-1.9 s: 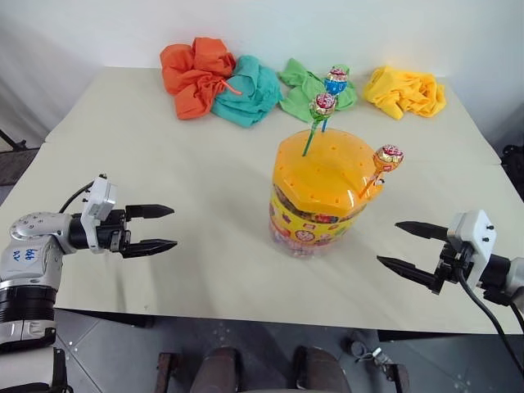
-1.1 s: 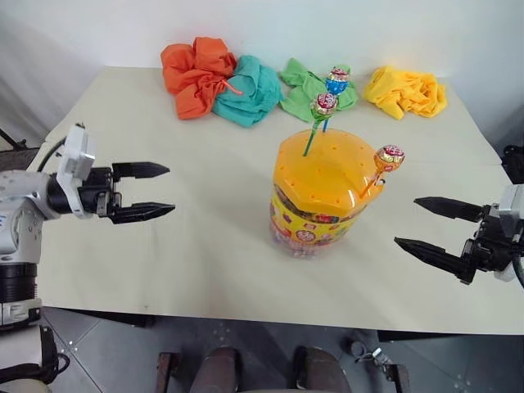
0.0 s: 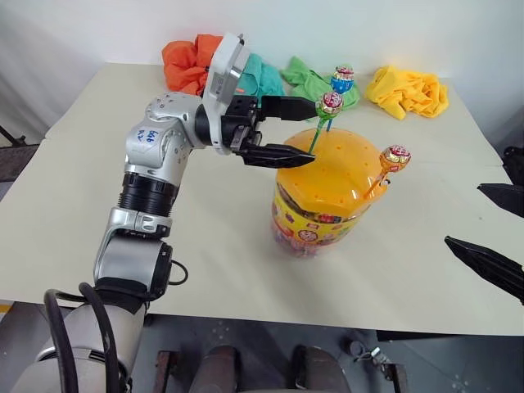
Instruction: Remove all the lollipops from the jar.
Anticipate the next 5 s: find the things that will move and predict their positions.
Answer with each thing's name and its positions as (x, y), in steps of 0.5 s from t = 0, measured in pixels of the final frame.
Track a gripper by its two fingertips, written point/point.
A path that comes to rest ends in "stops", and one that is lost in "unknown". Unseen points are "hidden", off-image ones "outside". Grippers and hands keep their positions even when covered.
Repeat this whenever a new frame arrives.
green lollipop: (326, 118) (299, 90) (272, 62) (229, 94) (214, 187) (216, 209) stops
blue lollipop: (340, 95) (338, 95) (336, 96) (340, 96) (341, 96) (341, 96) (341, 96) (340, 96) (342, 93) (357, 62) (292, 71)
left gripper: (323, 110)/(316, 158) (303, 97)/(300, 128) (284, 85)/(285, 97) (240, 117)/(243, 122) (213, 200)/(216, 205) (200, 172)/(212, 192) (247, 119)/(249, 155) (318, 86)/(318, 123) (350, 82)/(353, 105) (370, 56)/(374, 66) (300, 70)/(302, 75)
right gripper: (477, 188)/(445, 238) (465, 200)/(434, 247) (453, 212)/(423, 257) (445, 211)/(416, 253) (438, 206)/(412, 246) (448, 197)/(420, 237) (461, 180)/(429, 223) (466, 169)/(429, 214) (467, 172)/(429, 215) (481, 165)/(441, 210) (484, 168)/(446, 214)

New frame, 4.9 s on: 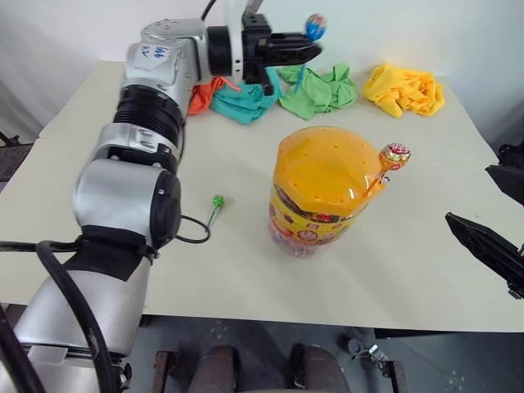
blue lollipop: (310, 46) (241, 142) (193, 205) (190, 201) stops
orange lollipop: (386, 168) (386, 168) (386, 168) (386, 168) (386, 168) (386, 168) (386, 163) (404, 162) (452, 191) (450, 220) (425, 222)
left gripper: (319, 45)/(322, 51) (246, 137)/(248, 143) (198, 194)/(201, 199) (215, 150)/(216, 172) (227, 112)/(221, 157) (209, 149)/(201, 193) (200, 169)/(193, 215) (204, 163)/(193, 214) (218, 156)/(203, 209) (231, 154)/(216, 207) (235, 153)/(224, 206)
right gripper: (485, 169)/(445, 214) (482, 166)/(447, 211) (481, 164)/(449, 209) (474, 167)/(440, 211) (438, 163)/(402, 209) (393, 150)/(360, 198) (376, 155)/(360, 180) (386, 163)/(382, 169) (437, 189)/(434, 194) (441, 217)/(438, 220) (428, 220)/(410, 228)

